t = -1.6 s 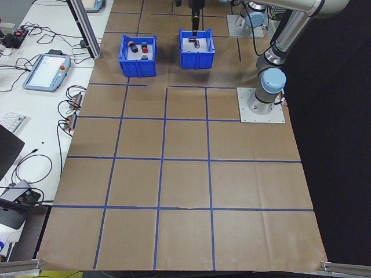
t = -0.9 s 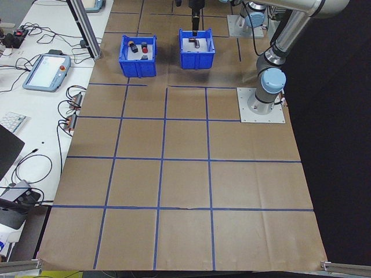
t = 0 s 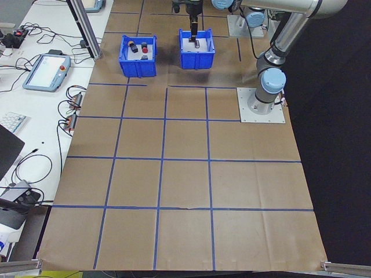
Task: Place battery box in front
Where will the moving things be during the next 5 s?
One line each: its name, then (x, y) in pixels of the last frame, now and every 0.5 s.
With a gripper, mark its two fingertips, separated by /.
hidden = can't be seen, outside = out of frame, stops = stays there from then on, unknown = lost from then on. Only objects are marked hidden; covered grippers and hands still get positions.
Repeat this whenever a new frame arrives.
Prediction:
blue bin with push buttons: (138, 56) (138, 56) (138, 56) (138, 56) (138, 56) (138, 56) (138, 56) (138, 56) (138, 56) (138, 56) (137, 46)
robot's left gripper: (193, 41)/(191, 30) (206, 43)/(194, 36) (218, 42)/(204, 40) (219, 43)/(205, 42) (217, 44)/(203, 43) (210, 48)/(208, 47) (209, 47)/(209, 47) (209, 45)/(209, 45) (211, 45)/(211, 45) (211, 46)/(211, 46) (212, 51)/(212, 51)
robot's right gripper: outside outside (176, 1)/outside (165, 7)/(153, 2) (162, 22)/(147, 20) (165, 32)/(150, 31) (164, 41)/(150, 41) (163, 47)/(149, 47) (160, 53)/(151, 53) (155, 54)/(154, 54) (152, 48)/(152, 48)

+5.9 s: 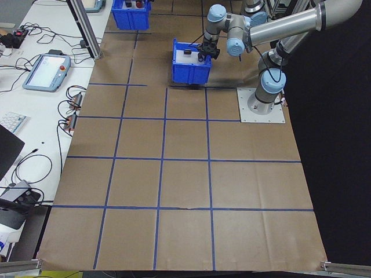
blue bin with batteries: (191, 63) (179, 59) (167, 56) (156, 53) (152, 51) (149, 51) (148, 54) stops
blue bin with push buttons: (131, 10) (143, 7) (156, 4) (167, 2) (169, 1) (172, 0) (180, 1) (187, 8) (193, 17) (195, 31) (196, 40)
robot's left gripper: (204, 60)/(204, 60) (191, 61)/(191, 61) (179, 57)/(179, 57) (171, 48)/(171, 48) (167, 46)/(167, 46) (169, 51)/(161, 48) (169, 54)/(157, 50) (177, 47)/(164, 41) (179, 47)/(171, 38) (172, 48)/(174, 38) (169, 48)/(175, 38)
robot's right gripper: (147, 5)/(147, 5) outside outside outside outside outside outside (200, 3)/(200, 3) (205, 13)/(205, 13) (208, 26)/(208, 26) (209, 37)/(208, 37)

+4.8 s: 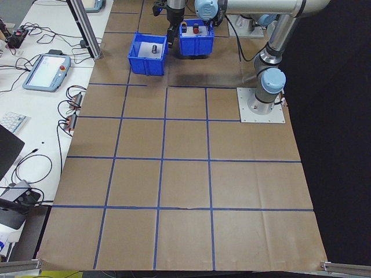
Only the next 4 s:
blue bin with push buttons: (196, 38) (196, 43) (196, 47) stops
robot's left gripper: (170, 48)/(175, 38) (170, 49)/(176, 39) (172, 52)/(175, 40) (174, 53)/(177, 41) (178, 52)/(181, 40) (181, 52)/(184, 40) stops
robot's right gripper: (209, 33)/(209, 33) (209, 40)/(208, 40) (211, 42)/(208, 42) (217, 41)/(203, 40) (210, 31)/(196, 28) (203, 5)/outside outside outside outside

